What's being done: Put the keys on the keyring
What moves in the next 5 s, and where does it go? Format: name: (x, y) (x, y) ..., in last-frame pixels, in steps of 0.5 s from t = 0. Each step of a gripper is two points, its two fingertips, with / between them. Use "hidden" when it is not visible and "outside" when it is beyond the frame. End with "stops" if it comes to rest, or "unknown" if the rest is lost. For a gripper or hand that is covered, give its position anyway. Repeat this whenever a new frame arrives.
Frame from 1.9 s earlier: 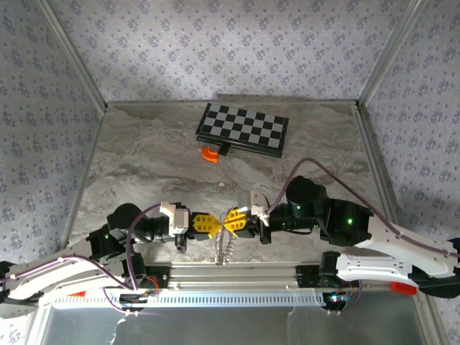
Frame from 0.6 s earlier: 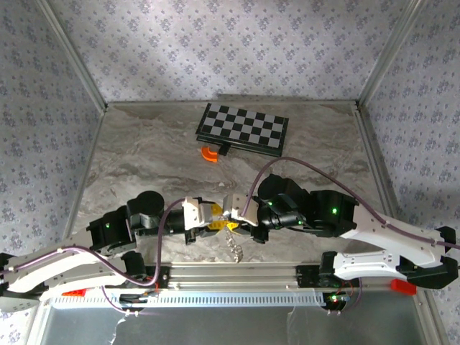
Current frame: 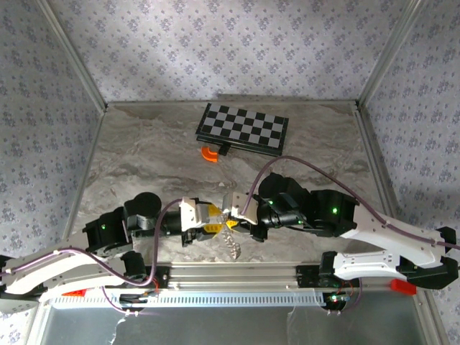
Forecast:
robot's left gripper: (220, 213)/(223, 224) (222, 217)/(224, 225) (224, 219)/(225, 222) (223, 221)/(223, 221) (223, 222)/(223, 222) (224, 224)/(224, 224) (225, 226)/(225, 226) (225, 225)/(225, 225) (221, 225)/(221, 225) stops
robot's right gripper: (228, 222)/(228, 222) (227, 220)/(227, 219) (227, 220)/(227, 220) (226, 222)/(226, 217) (226, 221)/(227, 217) (228, 223)/(228, 223) (234, 228)/(234, 228) (235, 232)/(235, 225) (233, 237)/(234, 224) (229, 241)/(230, 228) (223, 236)/(224, 230)

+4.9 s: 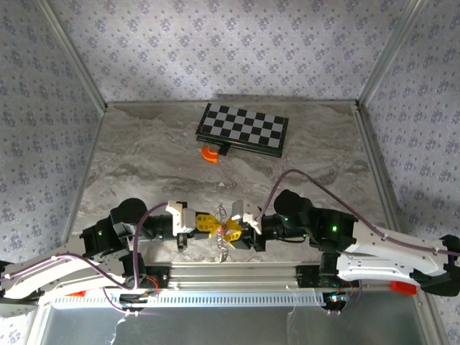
metal disc with keyrings: (222, 233) (219, 233) (218, 232) (220, 233) (223, 233) (226, 233) (227, 234) (226, 231) (237, 216) (233, 200) (222, 194)
robot's left gripper: (220, 223)/(220, 223) (220, 223)/(220, 223) (218, 223)/(218, 223) (217, 223)/(217, 223) (221, 224)/(221, 224) (222, 224)/(222, 224) (224, 226)/(224, 226) (221, 219)/(222, 225) (210, 205)/(220, 234) (199, 198)/(215, 226) (193, 198)/(211, 224)
robot's right gripper: (224, 238)/(224, 229) (221, 238)/(222, 228) (221, 229)/(221, 228) (225, 229)/(225, 228) (228, 227)/(229, 226) (230, 227)/(230, 227) (231, 227)/(231, 226) (234, 221)/(234, 220) (240, 203)/(241, 202) (236, 185)/(236, 185) (228, 177)/(228, 177)

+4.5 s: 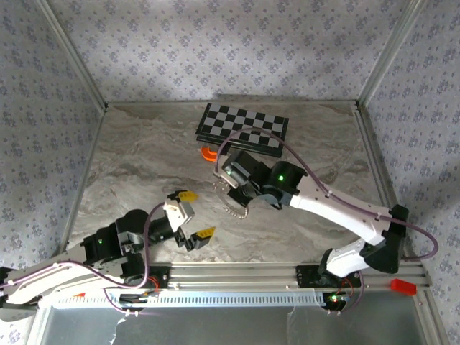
metal disc with keyrings: (233, 200) (222, 194) (210, 188) (200, 184) (197, 189) (202, 195) (204, 199) (209, 203) (213, 207) (215, 208) (218, 210)
robot's left gripper: (199, 198)/(215, 226) (193, 198)/(211, 224) (187, 196)/(206, 221) (180, 194)/(200, 218) (176, 193)/(197, 216) (173, 193)/(194, 216) (169, 193)/(192, 215) (166, 194)/(190, 214) stops
robot's right gripper: (236, 185)/(236, 184) (228, 177)/(228, 177) (216, 176)/(216, 176) (204, 175)/(204, 175) (207, 187)/(208, 186) (218, 195)/(218, 194) (223, 201)/(224, 201) (231, 209)/(232, 208) (237, 215)/(237, 215) (242, 219)/(242, 219) (241, 220)/(244, 218)

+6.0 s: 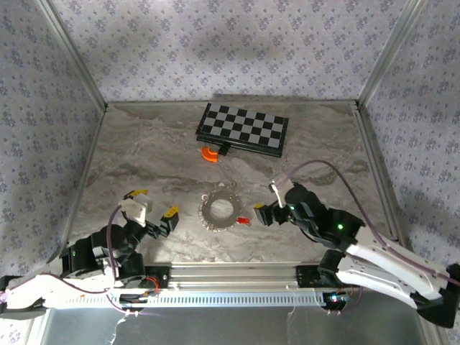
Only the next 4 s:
robot's left gripper: (148, 192)/(175, 204) (140, 188)/(171, 196) (120, 190)/(151, 189) (115, 195)/(144, 191) (121, 190)/(148, 187) (123, 177)/(149, 174) (126, 170)/(152, 168) (123, 170)/(148, 165) (124, 169)/(149, 164)
robot's right gripper: (258, 204)/(280, 190) (293, 184)/(322, 179) (326, 185)/(356, 192) (320, 192)/(348, 197) (316, 187)/(342, 190) (316, 172)/(342, 177) (317, 169)/(343, 174) (316, 166)/(340, 171) (314, 162)/(338, 166)

